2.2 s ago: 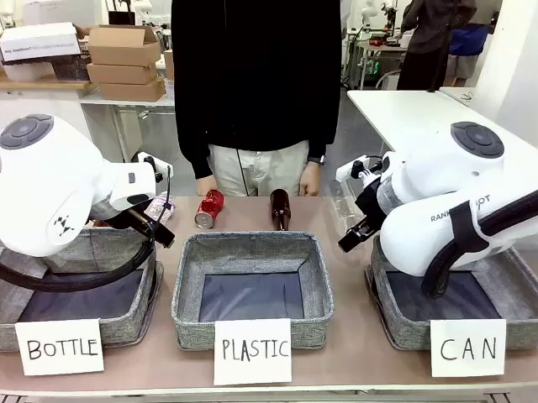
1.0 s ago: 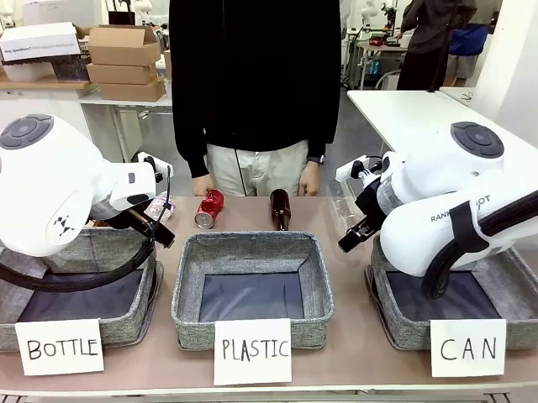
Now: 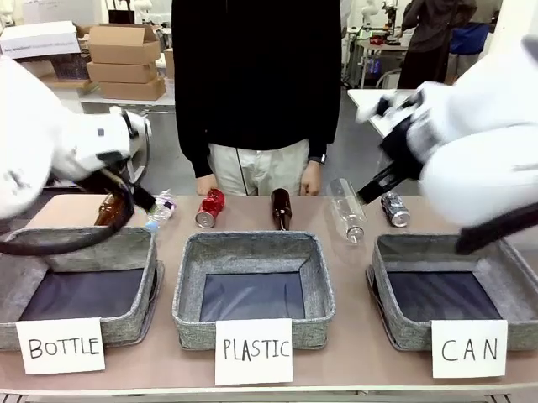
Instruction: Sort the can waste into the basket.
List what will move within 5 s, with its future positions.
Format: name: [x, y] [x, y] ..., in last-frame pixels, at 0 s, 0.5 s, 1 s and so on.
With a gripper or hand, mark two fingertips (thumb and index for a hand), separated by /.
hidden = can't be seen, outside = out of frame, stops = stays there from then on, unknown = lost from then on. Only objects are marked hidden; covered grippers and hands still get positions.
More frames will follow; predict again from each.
dark brown glass bottle: [281, 210] [281, 210] [281, 210] [281, 210] [281, 210] [261, 175] [253, 90] [247, 23] [249, 22] [241, 20] [222, 17]
hand on the left: [216, 193]/[209, 199] [216, 194]/[209, 199] [215, 194]/[208, 200] [213, 192]/[206, 198] [210, 190]/[204, 196] [212, 189]/[206, 196] [219, 108]/[225, 129] [229, 38]/[243, 67] [245, 13]/[254, 29] [237, 10]/[248, 26] [214, 3]/[227, 19]
hand on the right: [302, 194]/[308, 198] [301, 194]/[308, 198] [301, 194]/[308, 198] [286, 195]/[297, 205] [272, 205]/[293, 218] [255, 168]/[271, 182] [255, 76]/[257, 95] [256, 2]/[246, 25] [263, 7]/[252, 29] [270, 62]/[267, 82] [298, 194]/[304, 198]
robot's left gripper: [154, 215]/[123, 198] [134, 187]/[100, 170] [111, 152]/[90, 160] outside/[3, 145] [6, 105]/[15, 149] [0, 106]/[10, 150] [8, 112]/[11, 152] [127, 130]/[99, 136] [132, 127]/[104, 134] [15, 81]/outside outside
robot's right gripper: [386, 181]/[356, 202] [429, 144]/[394, 169] [444, 143]/[418, 129] outside outside outside outside stops

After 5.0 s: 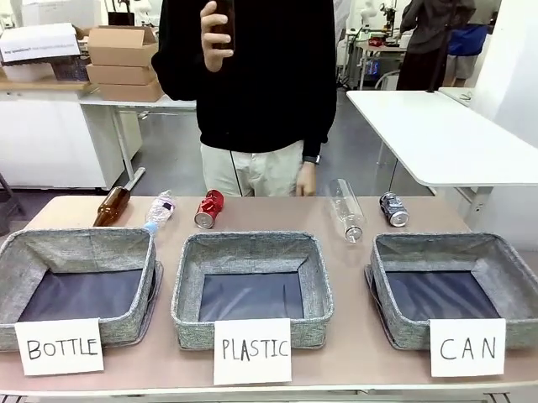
dark brown glass bottle: [222, 17] [91, 222] [94, 285] [99, 292] stops
tall clear plastic bottle: [346, 211] [346, 211] [346, 211] [346, 211] [346, 211] [346, 211] [346, 211] [346, 211] [298, 99] [271, 31] [258, 133]
hand on the left: [214, 3]/[227, 19] [115, 222]/[85, 213] [117, 276]/[79, 279] [190, 180]/[178, 187] [201, 175]/[195, 181] [194, 195]/[187, 200] [194, 194]/[187, 200] outside outside outside outside
hand on the right: [298, 194]/[304, 198] [296, 193]/[303, 196] [298, 191]/[304, 195] [296, 193]/[303, 197] [289, 194]/[296, 198] [283, 194]/[291, 198] [299, 186]/[314, 190] [322, 184]/[357, 190] [281, 105]/[297, 114] [257, 40]/[275, 40] [256, 121]/[273, 128]
robot's left gripper: outside outside outside outside [12, 84]/outside [167, 147]/[137, 151] [180, 159]/[151, 162] [221, 197]/[192, 200] [227, 209]/[199, 208] [214, 217]/[204, 216] [217, 217]/[203, 215]

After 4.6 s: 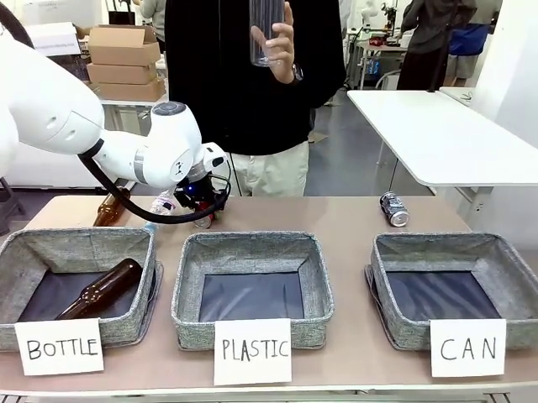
plastic bottle with blue cap: [160, 212] [160, 212] [160, 212] [160, 212] [160, 212] [161, 210] [169, 204] [177, 198] [185, 193] [193, 187] [198, 183]
red can: [207, 209] [202, 200] [171, 179] [67, 178] [52, 183] [160, 186] [222, 213] [284, 240] [346, 267] [408, 294] [446, 310]
tall clear plastic bottle: [266, 21] [256, 161] [252, 274] [252, 290] stops
hand on the left: outside outside [206, 195]/[198, 200] [204, 195]/[196, 200] [203, 195]/[195, 201] [196, 193]/[188, 199] [198, 190]/[188, 197] [200, 187]/[187, 194] [203, 183]/[187, 192] [205, 180]/[186, 190] [206, 178]/[186, 188]
hand on the right: [254, 29]/[273, 28] [257, 144]/[273, 153] [256, 240]/[268, 260] [275, 184]/[280, 197] [295, 188]/[300, 195] [287, 192]/[293, 198] outside outside outside outside outside
robot's left gripper: [209, 217]/[209, 217] [216, 216]/[203, 215] [193, 189]/[178, 189] [97, 179]/[82, 180] [67, 195]/[51, 195] [198, 197]/[188, 190] [380, 208]/[371, 194] [466, 298]/[456, 279] [448, 294]/[430, 257] [451, 285]/[433, 249] [407, 276]/[393, 242]

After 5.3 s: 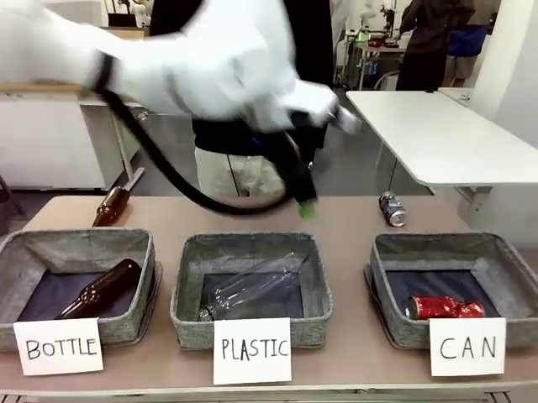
amber glass bottle: [112, 208] [112, 208] [112, 208] [112, 208] [112, 208] [112, 208] [112, 208] [112, 208] [112, 208] [130, 195] [218, 127]
plastic bottle with blue cap: hidden [233, 33] [221, 113] [209, 272] [216, 287] stops
hand on the left: outside [236, 27]/[231, 33] [237, 112]/[206, 118] [231, 231]/[193, 246] [223, 176]/[207, 191] [203, 192]/[193, 199] [200, 195]/[191, 201] [195, 194]/[187, 200] [185, 191]/[175, 197] [150, 173]/[132, 176] [216, 115]/[217, 133]
hand on the right: [294, 190]/[301, 194] [292, 193]/[298, 198] [294, 195]/[301, 200] [296, 193]/[303, 197] [294, 193]/[301, 197] [286, 192]/[293, 196] [284, 193]/[292, 197] [286, 194]/[294, 197] stops
robot's left gripper: [322, 225]/[307, 199] [141, 146]/[118, 156] outside [33, 124]/[24, 157] [27, 125]/[17, 158] stops
robot's right gripper: outside outside [455, 161]/[438, 112] [471, 165]/[451, 119] [471, 165]/[451, 119] [460, 175]/[421, 148] [489, 184]/[442, 181] [457, 190]/[418, 190] [428, 207]/[399, 208] [416, 219]/[388, 217] [409, 220]/[381, 218]

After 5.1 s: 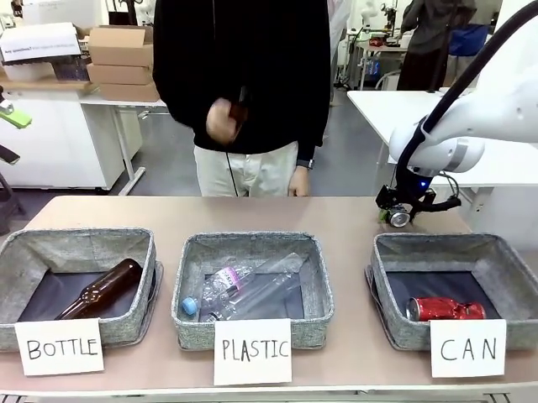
amber glass bottle: [236, 113] [235, 23] [143, 122] [71, 249] [70, 289] [74, 292] stops
black and silver can: [394, 209] [398, 208] [399, 205] [409, 183] [454, 160] [472, 172] [469, 213] [464, 249] [460, 249] [454, 261] [450, 271]
hand on the left: [229, 103]/[235, 124] [221, 2]/[237, 13] [154, 116]/[130, 113] [90, 242]/[46, 250] [76, 267]/[45, 280] [171, 184]/[168, 192] [195, 179]/[192, 186] [192, 195]/[185, 201] [191, 195]/[184, 201] [201, 195]/[193, 201] [204, 195]/[196, 201]
robot's right gripper: [400, 222]/[387, 221] [401, 220]/[386, 218] [396, 222]/[393, 222] [397, 214]/[397, 214] [447, 179]/[447, 179] [475, 212]/[475, 212] [472, 234]/[472, 234] [467, 280]/[467, 280] [474, 265]/[458, 270] [480, 259]/[455, 266] [478, 258]/[454, 265]

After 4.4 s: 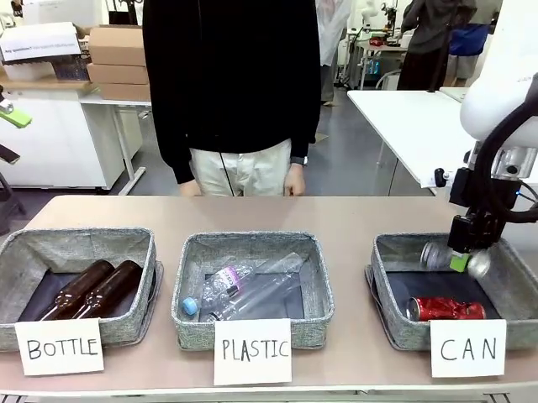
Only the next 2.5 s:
black and silver can: [455, 259] [451, 269] [447, 278] [445, 284] stops
robot's right gripper: [479, 260]/[455, 267] [478, 258]/[454, 265] [450, 197]/[432, 180] [435, 133]/[438, 92] [440, 145]/[438, 109] [440, 145]/[438, 109]

